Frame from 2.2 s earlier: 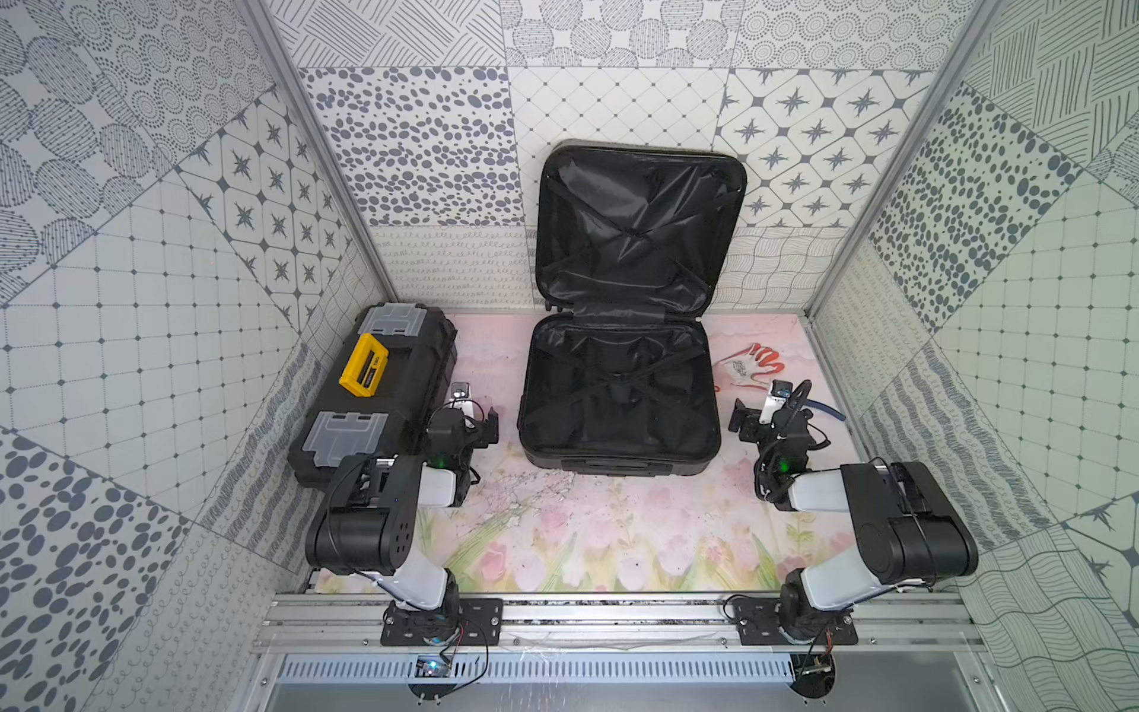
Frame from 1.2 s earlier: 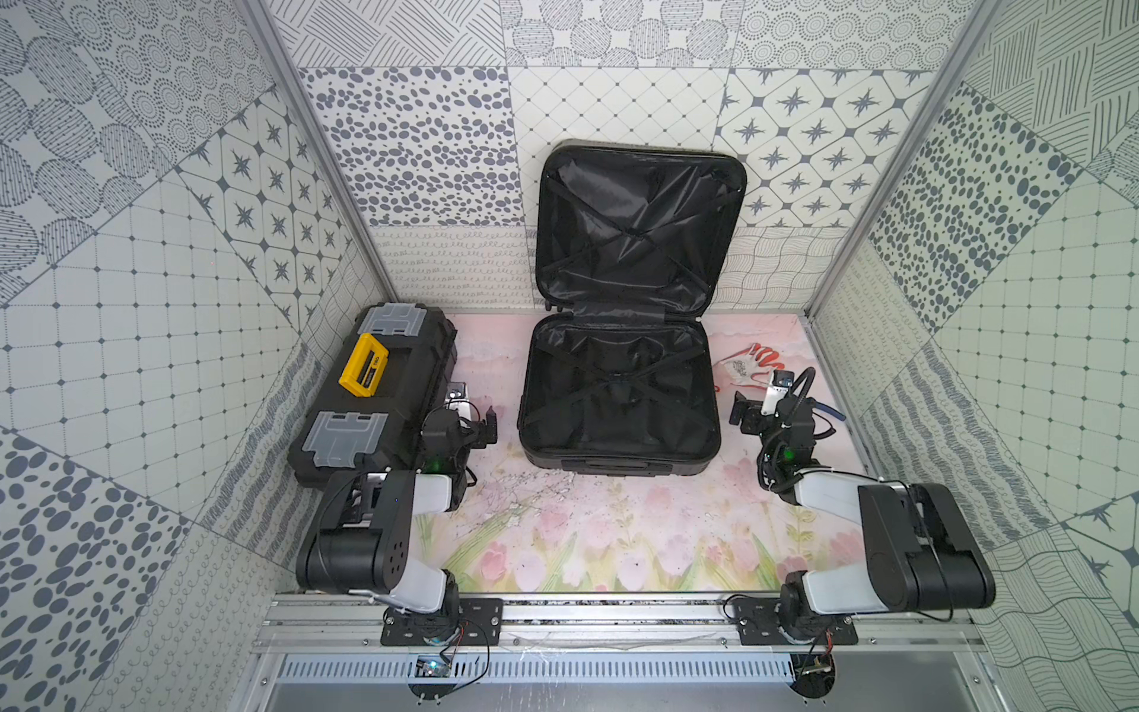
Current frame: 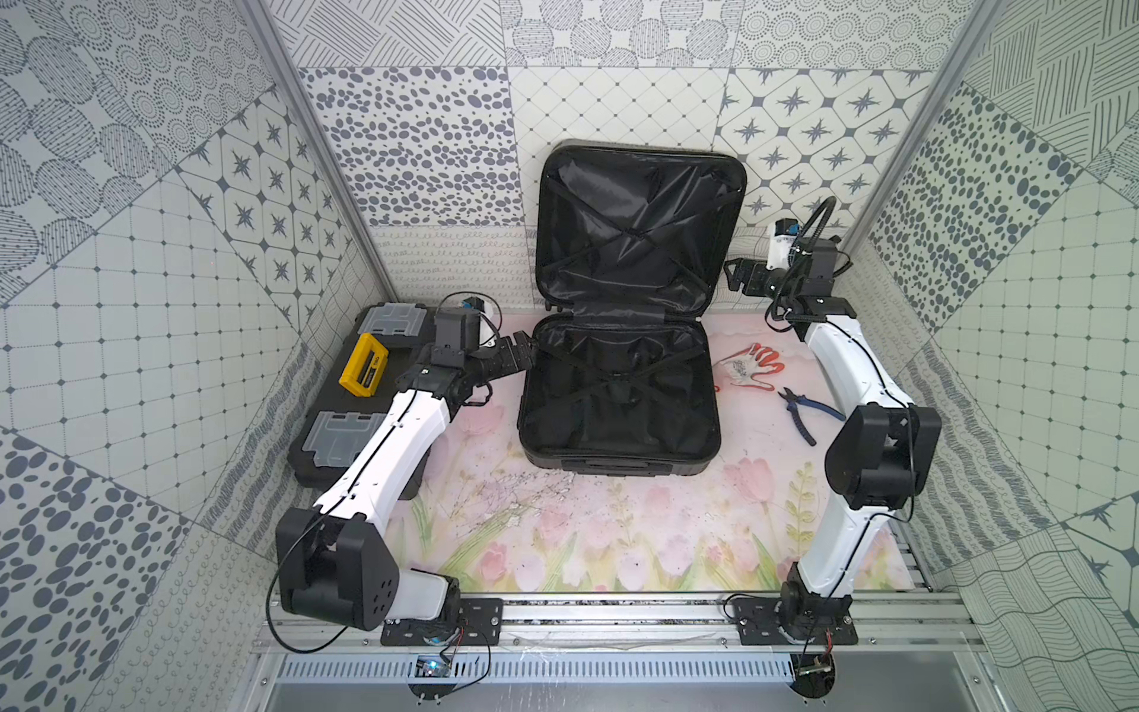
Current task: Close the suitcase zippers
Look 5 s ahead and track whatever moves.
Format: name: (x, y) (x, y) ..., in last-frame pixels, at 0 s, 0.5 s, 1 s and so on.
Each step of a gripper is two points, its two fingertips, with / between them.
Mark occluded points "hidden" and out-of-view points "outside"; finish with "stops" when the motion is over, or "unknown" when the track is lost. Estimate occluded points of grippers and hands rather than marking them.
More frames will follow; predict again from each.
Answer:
black hard-shell suitcase: (632, 308) (632, 308) (632, 308) (630, 309) (629, 315) (626, 324) (622, 340) (624, 364) (626, 388) (627, 406) (622, 395)
robot's left gripper: (498, 357)/(535, 345) (519, 386)/(555, 373) (526, 403)/(558, 394) (528, 405)/(549, 403) (509, 396)/(532, 397) (519, 411)/(521, 411) (515, 407)/(516, 407) (512, 410)/(517, 410) (486, 419)/(502, 417) (482, 444)/(499, 438) (504, 420)/(519, 412)
robot's right gripper: (725, 263)/(760, 266) (718, 242)/(734, 243) (721, 240)/(724, 240) (720, 245)/(723, 244) (721, 249)/(723, 249) (722, 262)/(724, 262) (720, 286)/(723, 285) (698, 333)/(718, 324) (699, 405)/(728, 385) (700, 498)/(722, 466) (685, 524)/(692, 481)

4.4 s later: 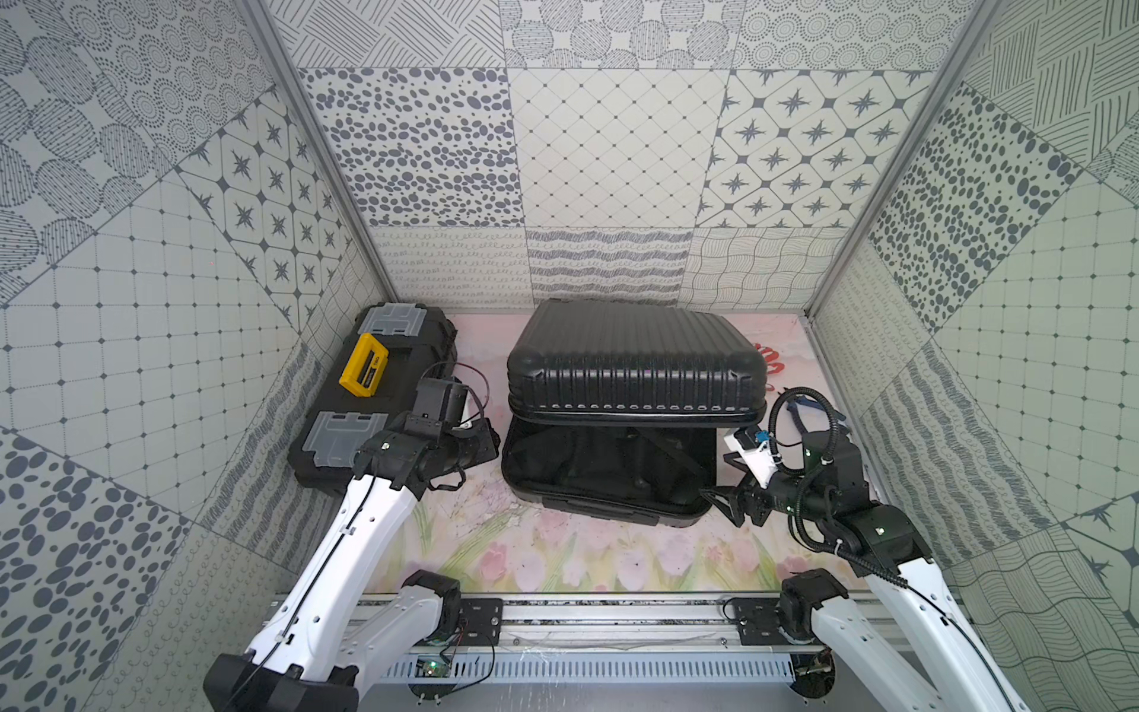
black hard-shell suitcase: (628, 408) (623, 397) (618, 392) (614, 397) (615, 395) (619, 386) (623, 386) (624, 386) (622, 393) (617, 406) (614, 411)
white and red work glove: (747, 368) (747, 368) (747, 368) (747, 368) (747, 368) (747, 368) (748, 368) (752, 371) (752, 390) (751, 413) (751, 420)
robot's left gripper: (481, 445)/(497, 439) (501, 428)/(516, 420) (505, 405)/(519, 397) (487, 457)/(503, 448) (492, 470)/(520, 449) (508, 442)/(534, 416) (517, 426)/(542, 397) (513, 409)/(536, 381) (500, 381)/(523, 356) (491, 370)/(518, 351) (490, 467)/(514, 449)
robot's right gripper: (701, 490)/(724, 459) (689, 516)/(700, 478) (679, 523)/(685, 477) (687, 407)/(704, 377) (682, 338)/(708, 325) (668, 315)/(692, 305) (668, 313)/(693, 300) (681, 330)/(705, 314) (695, 359)/(721, 347) (691, 399)/(722, 391) (691, 409)/(722, 401)

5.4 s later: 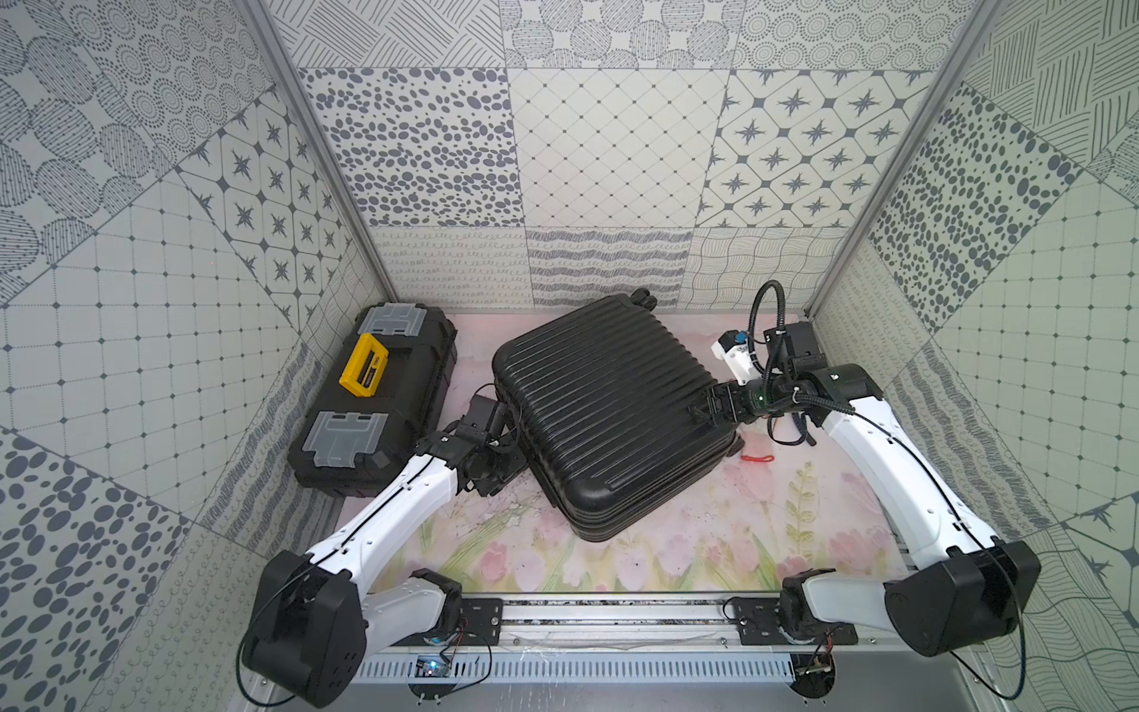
black hard-shell suitcase: (614, 411) (617, 408) (624, 400) (617, 394) (609, 391) (607, 390) (607, 388) (607, 387) (607, 383) stops
robot's left gripper: (508, 476)/(526, 461) (529, 466)/(531, 464) (527, 435)/(529, 434) (514, 415)/(516, 414) (511, 414)/(514, 413) (512, 413)/(514, 413) (512, 413)/(514, 412) (513, 411)/(515, 410) (516, 406)/(518, 405) stops
robot's right gripper: (690, 411)/(722, 403) (691, 411)/(723, 403) (695, 425)/(727, 417) (680, 435)/(711, 424) (687, 465)/(716, 454) (686, 484)/(707, 475) (692, 471)/(709, 465) (685, 469)/(698, 462) (690, 461)/(703, 454) (688, 452)/(695, 448) (692, 448)/(696, 446)

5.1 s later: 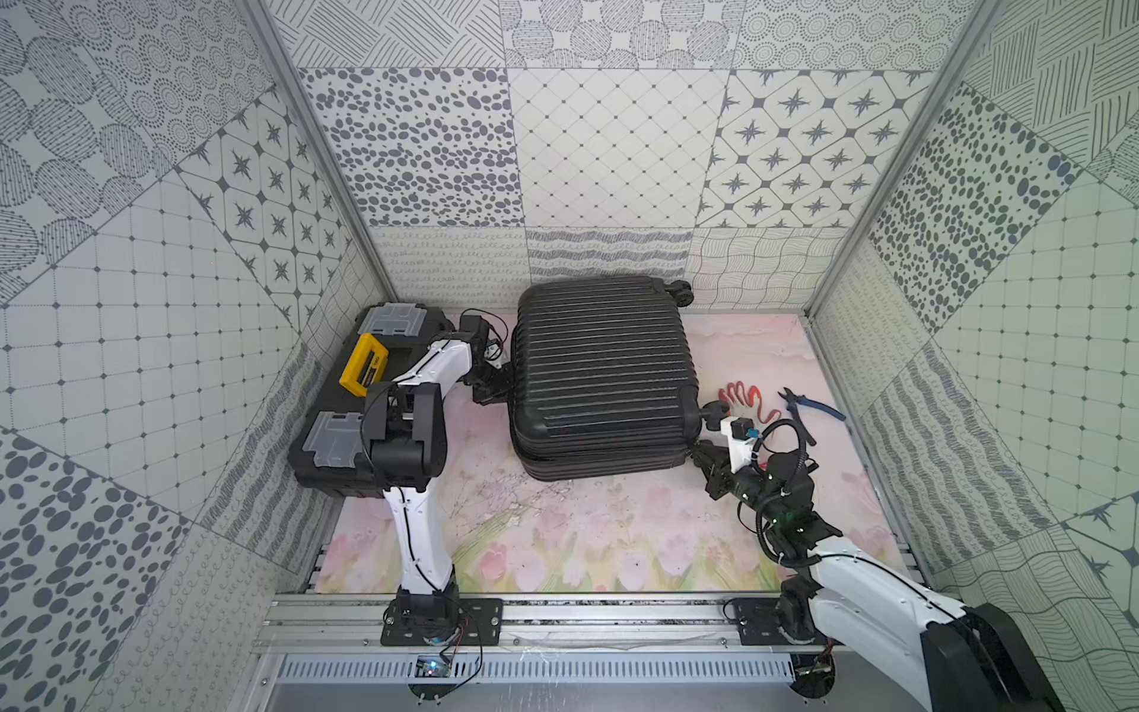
black hard-shell suitcase: (605, 376) (605, 376) (605, 377) (616, 385) (635, 395) (639, 399) (637, 399) (630, 400) (623, 401) (615, 402) (599, 397)
robot's left gripper: (519, 400)/(521, 400) (519, 400)/(521, 400) (518, 399)/(520, 399) (524, 411)/(526, 410) (540, 431)/(542, 430) (543, 440)/(545, 438) (539, 447)/(541, 445) (536, 448)/(537, 446) (533, 448)/(534, 446) (533, 452)/(534, 450) (532, 470)/(533, 468)
robot's right gripper: (693, 447)/(696, 445) (692, 448)/(693, 448) (670, 469)/(671, 468) (637, 477)/(638, 476) (607, 500)/(607, 498) (585, 513)/(586, 511) (579, 518)/(580, 516) (585, 513)/(586, 511) (617, 510)/(638, 483) (667, 446)/(700, 446) (662, 419)/(689, 431)

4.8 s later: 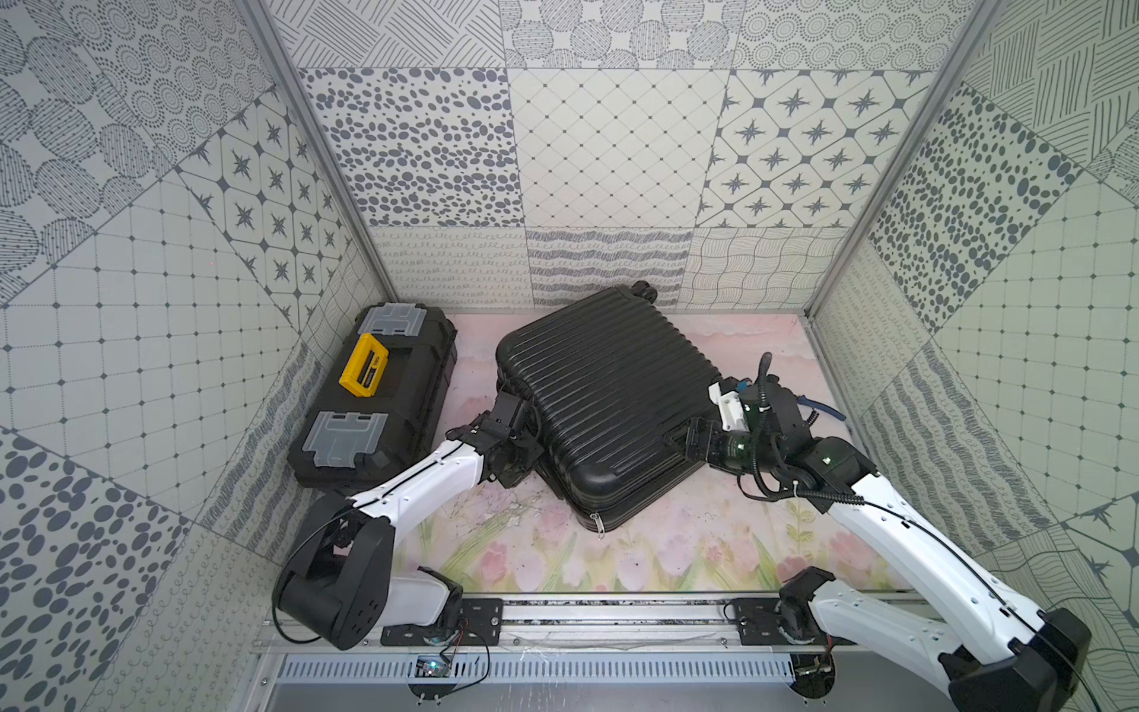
black hard-shell suitcase: (609, 404) (583, 387) (586, 370) (593, 361) (593, 358) (593, 356) (593, 356) (597, 359) (608, 362) (618, 365) (618, 367)
robot's left gripper: (534, 462)/(536, 460) (544, 473)/(545, 471) (572, 463)/(573, 460) (587, 450)/(588, 447) (583, 446)/(583, 443) (582, 444)/(582, 441) (581, 442)/(582, 440) (581, 444)/(582, 441) (584, 444)/(585, 441) (602, 446)/(602, 444) (601, 450)/(601, 447)
robot's right gripper: (667, 435)/(696, 447) (654, 380)/(680, 392) (661, 360)/(688, 364) (692, 413)/(716, 405) (680, 445)/(695, 445) (672, 441)/(679, 443) (673, 439)/(674, 439) (673, 450)/(673, 449) (640, 460)/(641, 459) (612, 450)/(613, 449) (610, 450)/(614, 447)

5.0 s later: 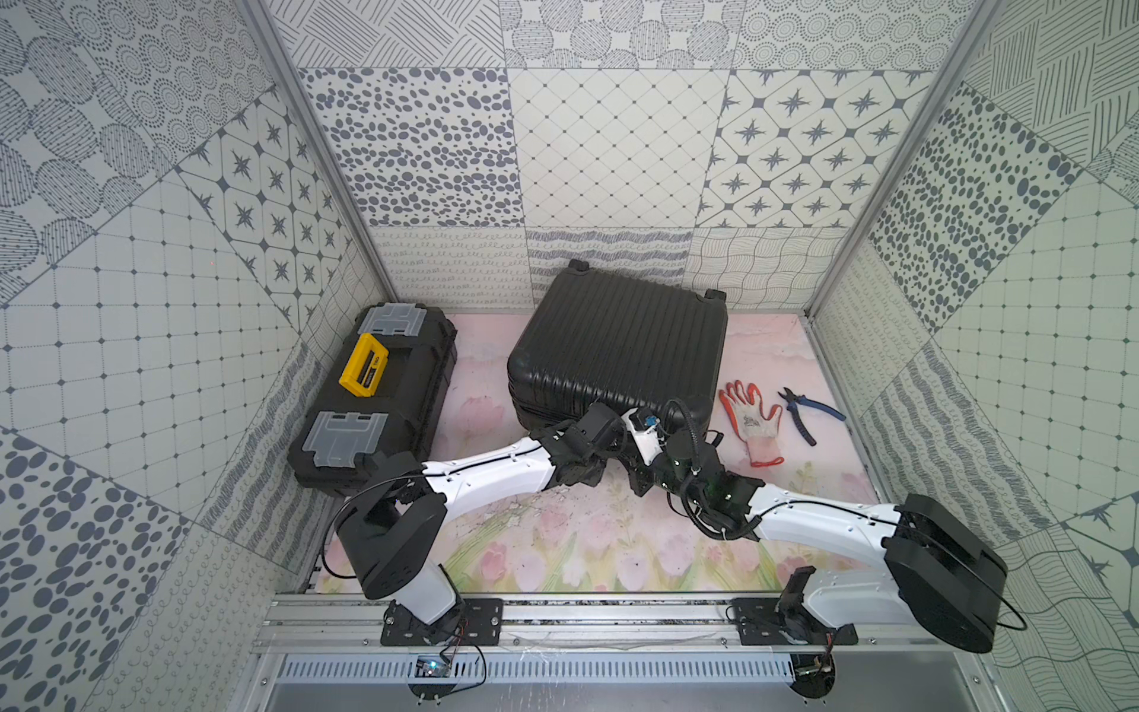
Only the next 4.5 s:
robot's left gripper: (601, 450)/(601, 447) (598, 463)/(602, 450) (568, 456)/(580, 422) (497, 362)/(528, 339) (514, 341)/(544, 332) (532, 345)/(556, 337) (542, 385)/(568, 380) (544, 432)/(573, 422) (500, 410)/(534, 393) (482, 349)/(510, 326)
robot's right gripper: (610, 450)/(614, 447) (631, 465)/(654, 446) (676, 419)/(709, 407) (706, 376)/(736, 384) (703, 359)/(729, 372) (698, 347)/(723, 359) (700, 336)/(722, 342) (677, 322)/(696, 324) (704, 306)/(738, 310) (695, 371)/(729, 376)

